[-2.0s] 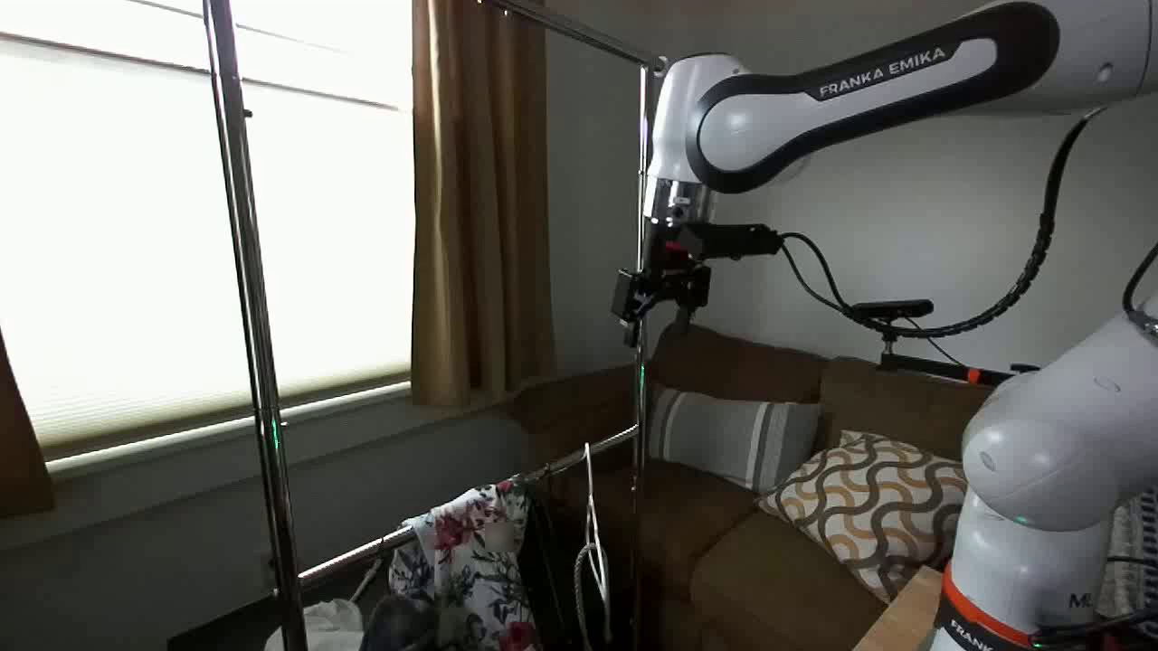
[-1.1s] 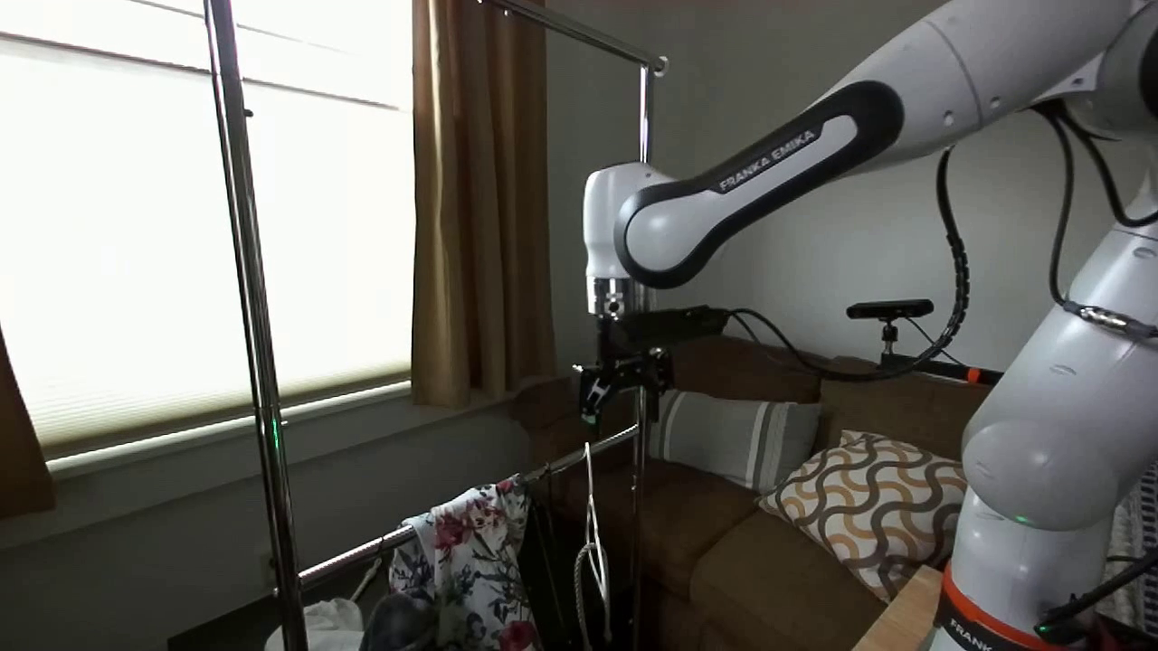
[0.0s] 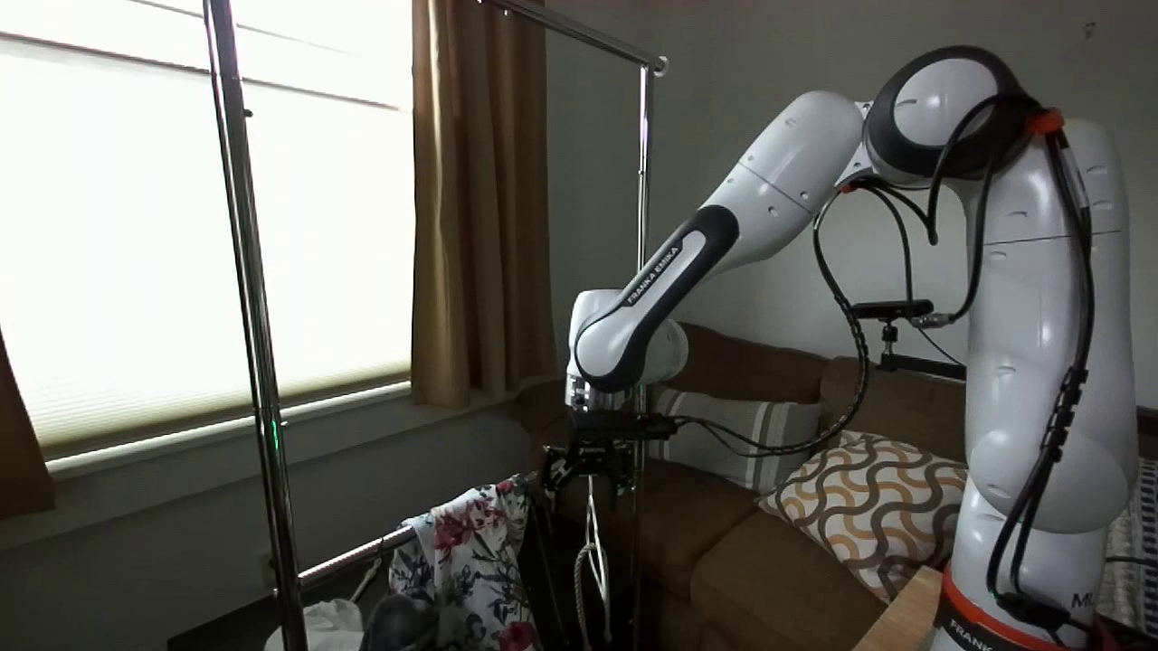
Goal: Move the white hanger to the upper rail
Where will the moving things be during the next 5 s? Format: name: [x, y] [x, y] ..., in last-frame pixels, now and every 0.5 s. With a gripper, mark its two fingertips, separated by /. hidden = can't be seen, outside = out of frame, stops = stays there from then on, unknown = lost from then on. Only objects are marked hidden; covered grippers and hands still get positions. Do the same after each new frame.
white plastic hanger: [595, 539] [595, 539] [595, 539] [595, 539] [589, 539] [591, 523] [602, 507] [616, 492] [629, 491] [637, 500] [643, 501]
white twisted rope: [588, 586] [588, 586] [588, 586] [588, 586] [576, 591] [581, 572] [587, 558] [592, 545] [595, 547] [593, 560] [591, 566]
gripper: [610, 509]/[559, 514] [630, 537]/[581, 536] [646, 560]/[595, 562] [625, 581]/[596, 585] [595, 585]/[591, 586] [594, 565]/[590, 565] [646, 561]/[642, 561] [645, 534]/[641, 534] [677, 536]/[674, 537] [694, 547]/[691, 549] [718, 536]/[716, 538]

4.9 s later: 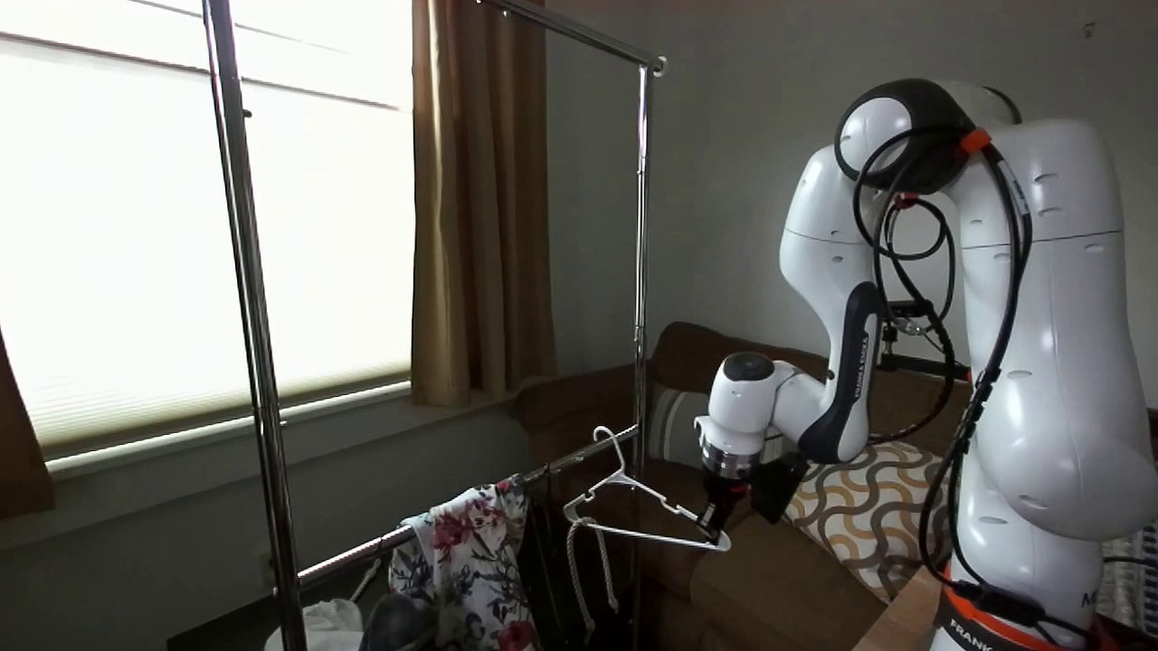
white plastic hanger: [640, 505] [660, 474] [686, 425] [702, 411] [693, 400] [680, 376] [675, 337] [674, 290] [673, 244] [665, 207] [653, 174]
white twisted rope: [590, 570] [598, 545] [590, 523] [629, 494] [623, 467] [613, 445] [612, 417] [612, 380] [612, 344] [631, 319] [657, 297]
gripper: [711, 540]/[709, 543] [749, 497]/[749, 500] [781, 466]/[782, 469] [803, 466]/[803, 468] [776, 462]/[775, 463] [754, 431]/[753, 432] [742, 413]/[741, 414] [750, 370]/[749, 371] [765, 296]/[763, 297] [752, 274]/[750, 275] [727, 219]/[726, 221]

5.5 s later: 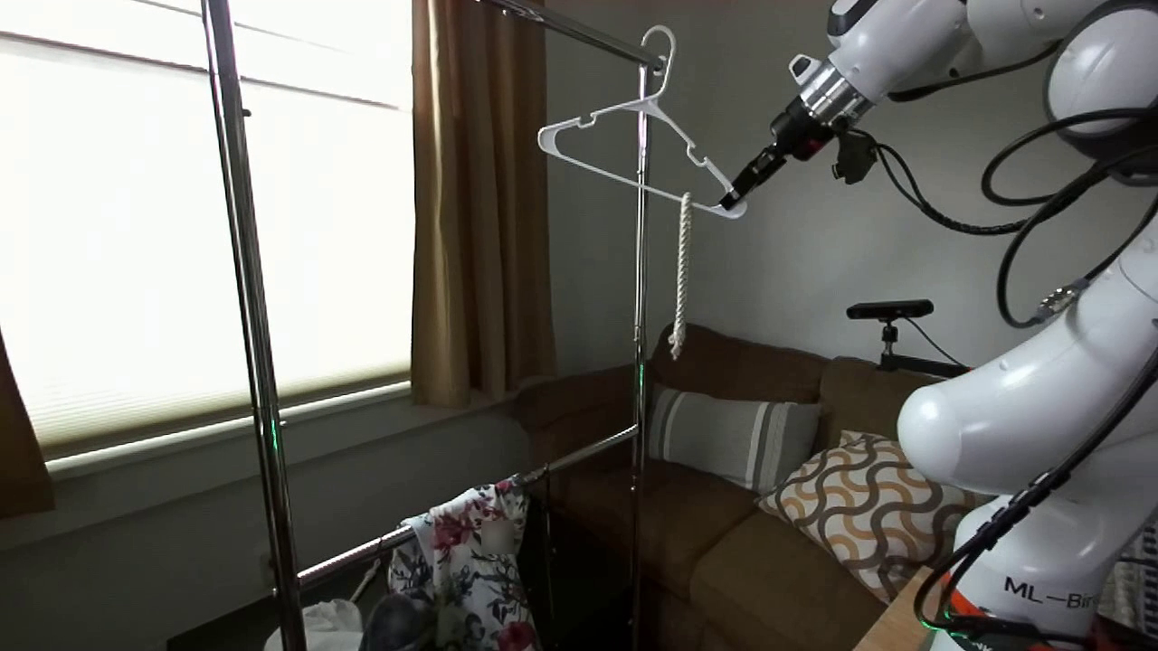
white plastic hanger: [642, 143] [625, 108] [612, 92] [581, 153] [569, 176] [592, 236] [607, 274] [618, 327] [619, 331] [604, 259] [606, 188]
white twisted rope: [682, 277] [671, 242] [690, 229] [651, 273] [649, 289] [673, 341] [661, 368] [655, 429] [655, 428] [632, 374] [646, 315]
gripper: [725, 209]/[723, 210] [714, 162]/[713, 164] [706, 148]/[705, 150] [677, 201]/[677, 203] [666, 218]/[666, 221] [685, 266]/[685, 268] [697, 293]/[697, 295] [710, 351]/[710, 353] [711, 353]/[711, 355] [692, 303]/[692, 305] [688, 247]/[687, 247]

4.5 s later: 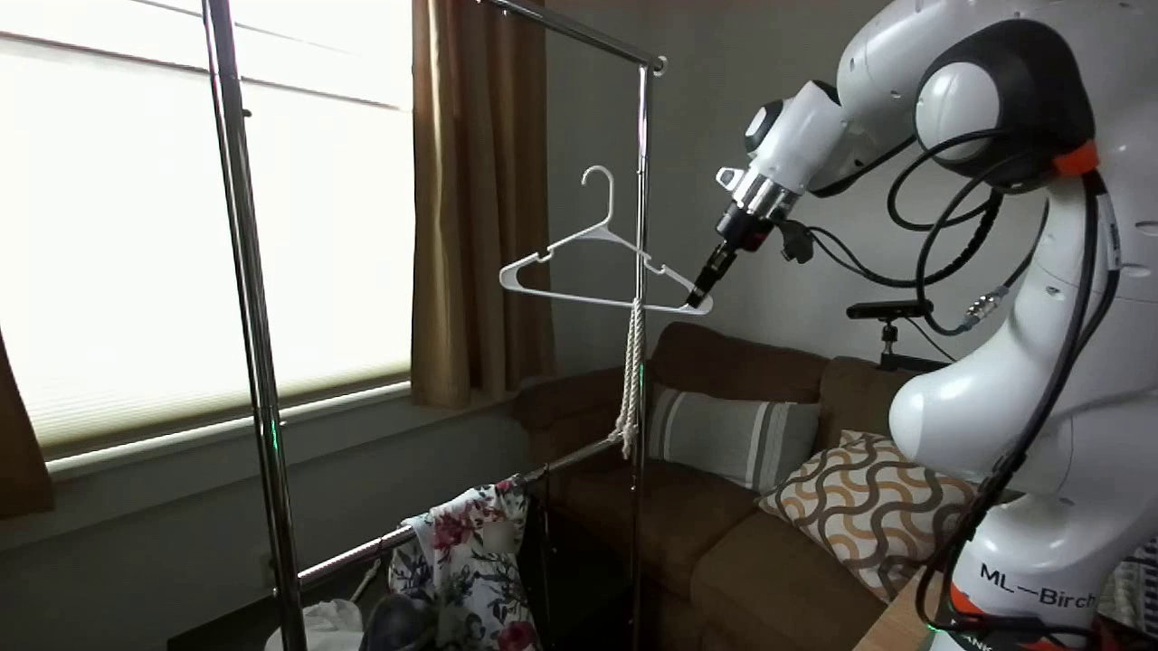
white plastic hanger: [604, 264] [606, 193] [612, 151] [614, 114] [591, 106] [587, 102] [581, 103] [578, 111] [582, 119] [580, 122] [572, 112]
white twisted rope: [631, 378] [645, 319] [655, 288] [656, 261] [638, 253] [629, 245] [619, 243] [612, 250] [617, 256] [612, 261] [604, 253]
gripper: [693, 308]/[692, 309] [690, 249]/[688, 250] [682, 236]/[680, 237] [683, 171]/[680, 171] [643, 182]/[641, 182] [641, 169]/[639, 169] [630, 168]/[627, 168] [631, 175]/[628, 175] [632, 186]/[629, 185] [629, 189]/[627, 189] [622, 186]/[619, 187]

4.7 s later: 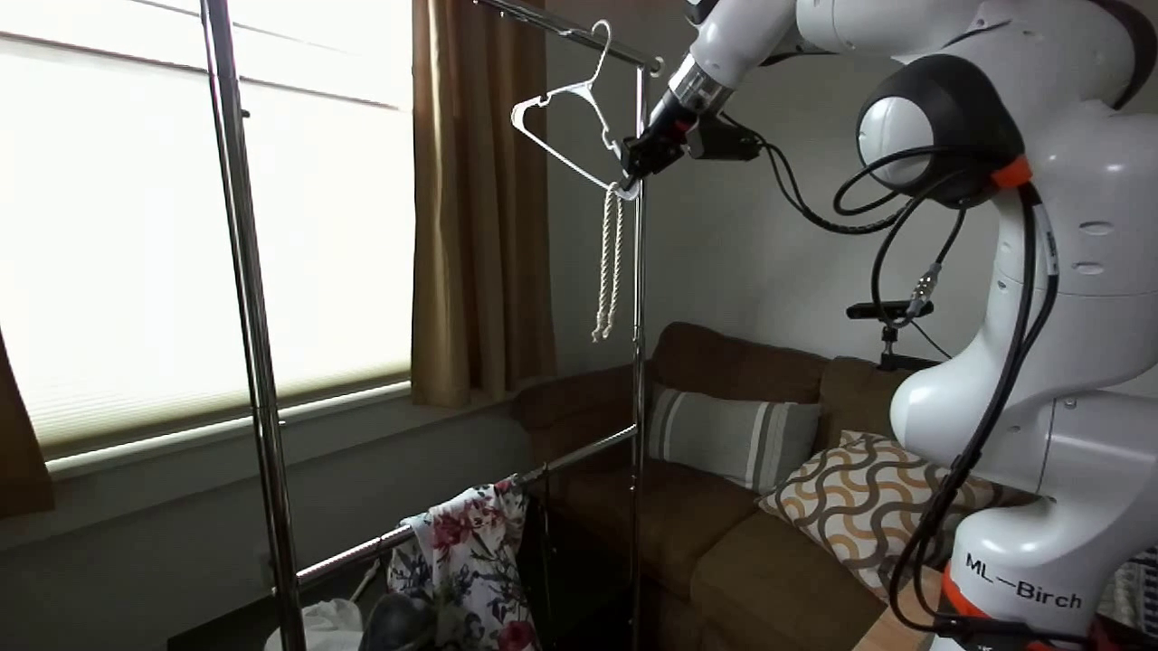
white plastic hanger: [577, 123] [568, 103] [562, 97] [559, 106] [567, 112] [574, 119] [575, 113] [571, 106] [560, 102] [549, 98] [553, 109]
white twisted rope: [606, 262] [602, 245] [600, 241] [599, 250] [607, 255] [611, 260] [614, 254] [610, 248] [596, 245] [582, 243] [588, 250]
gripper: [626, 192]/[623, 192] [618, 169]/[615, 169] [619, 164]/[616, 165] [616, 178]/[613, 179] [619, 173]/[616, 173] [626, 192]/[623, 193] [625, 184]/[622, 185] [642, 153]/[639, 152] [595, 146]/[592, 145] [578, 166]/[575, 165] [598, 191]/[595, 191]

